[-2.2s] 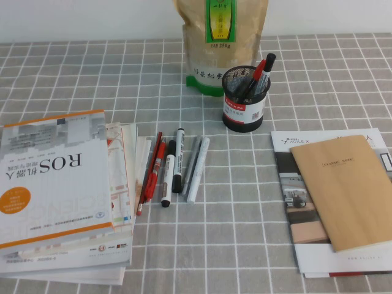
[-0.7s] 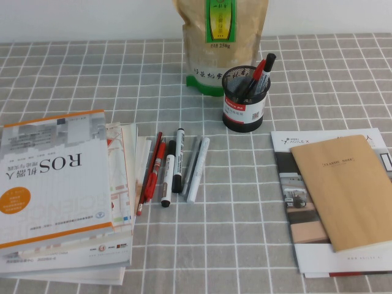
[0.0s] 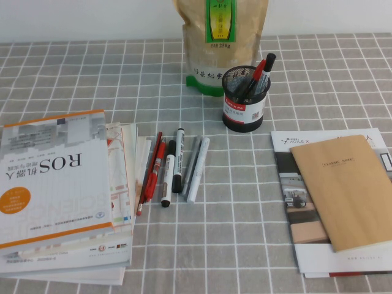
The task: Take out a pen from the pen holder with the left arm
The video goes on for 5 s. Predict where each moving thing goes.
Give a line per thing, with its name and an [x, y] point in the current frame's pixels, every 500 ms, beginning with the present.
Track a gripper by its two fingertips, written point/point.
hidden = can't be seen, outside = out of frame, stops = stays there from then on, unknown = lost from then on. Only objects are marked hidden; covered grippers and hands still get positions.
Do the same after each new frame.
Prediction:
black robot gripper: outside outside outside outside [110, 81]/[126, 116] [164, 69]/[185, 95] [219, 58]/[243, 74] [257, 53]/[283, 64] [260, 49]/[286, 62] [243, 49]/[267, 66] [226, 70]/[248, 87]

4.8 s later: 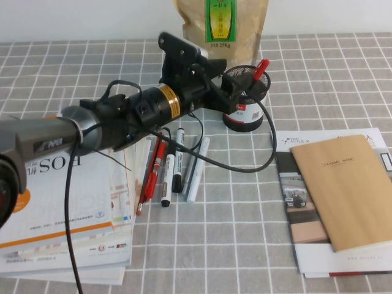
white marker with black cap: hidden hidden hidden [235, 69] [186, 64] [175, 146] [169, 184] [160, 179] [152, 174] stops
black robot gripper: [225, 64]/[247, 83] [228, 76]/[250, 90] [236, 70]/[255, 83] [232, 46]/[243, 57] [191, 33]/[201, 63] [183, 97]/[198, 127] [176, 127]/[196, 150] [166, 122]/[188, 137] [155, 117]/[180, 124] [143, 146]/[162, 166] [131, 182]/[143, 221]

